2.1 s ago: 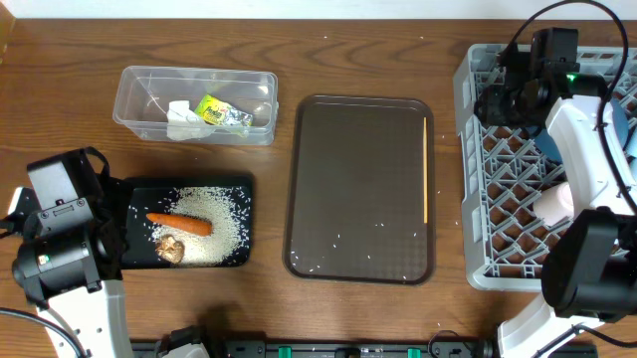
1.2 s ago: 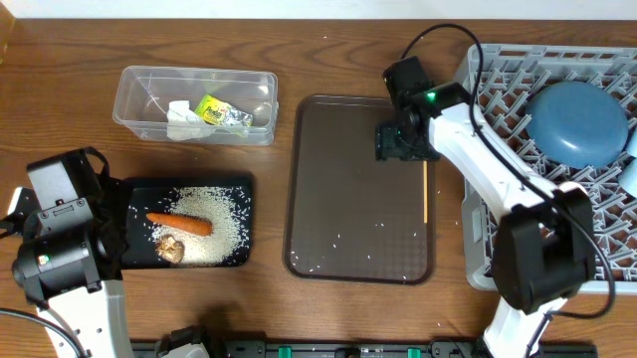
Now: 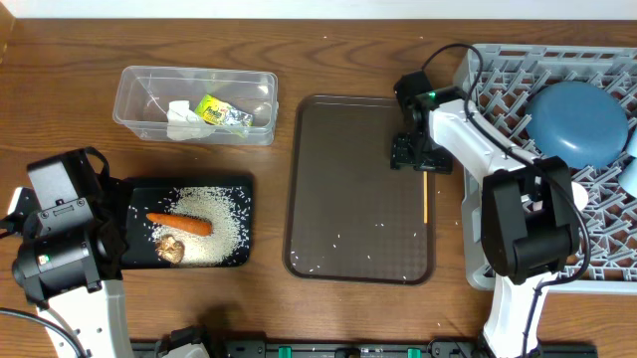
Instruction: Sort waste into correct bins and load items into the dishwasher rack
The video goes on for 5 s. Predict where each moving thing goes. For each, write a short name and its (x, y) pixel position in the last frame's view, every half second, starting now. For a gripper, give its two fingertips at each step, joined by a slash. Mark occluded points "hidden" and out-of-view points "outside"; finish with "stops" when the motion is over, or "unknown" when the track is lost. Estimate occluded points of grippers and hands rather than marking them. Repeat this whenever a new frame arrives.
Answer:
wooden chopstick: (425, 170) (425, 170) (425, 170) (425, 170) (425, 170) (423, 169) (416, 167) (410, 165) (418, 137) (447, 108) (463, 122)
robot's right gripper: (403, 165)/(435, 169) (406, 171)/(435, 174) (408, 157)/(442, 161) (399, 167)/(430, 170) (398, 168)/(430, 171) (390, 171)/(421, 174) (395, 171)/(415, 174) (411, 169)/(411, 169) (411, 162)/(411, 162) (467, 109)/(467, 109) (509, 108)/(509, 108)

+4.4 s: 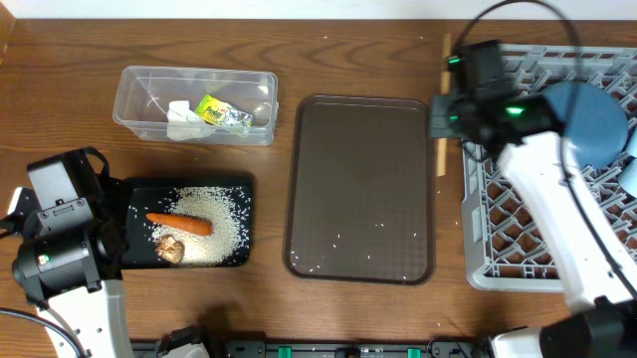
wooden chopstick: (444, 105) (460, 120) (475, 134) (485, 142) stops
robot's right gripper: (446, 114)/(446, 114) (508, 103)/(508, 103) (492, 121)/(503, 121) (486, 126)/(513, 129) (460, 172)/(485, 175) (418, 211)/(468, 218) (416, 200)/(465, 207) (419, 210)/(469, 218) (425, 207)/(467, 212) (448, 210)/(489, 215) (452, 210)/(501, 206)

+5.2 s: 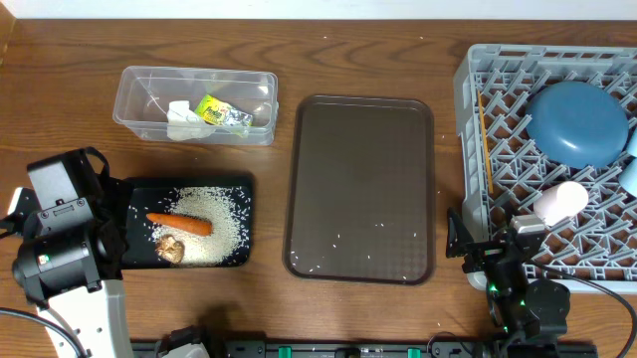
robot's left gripper: (84, 247)/(105, 190) (84, 247)/(105, 190) (84, 247)/(105, 190) (84, 247)/(105, 190) (84, 247)/(105, 190) (84, 247)/(105, 190) (84, 247)/(105, 190) (95, 261)/(118, 205) (146, 222)/(182, 185) (183, 205)/(226, 194) (180, 205)/(228, 201)
robot's right gripper: (454, 210)/(504, 205) (453, 212)/(508, 202) (462, 209)/(518, 202) (469, 205)/(527, 202) stops

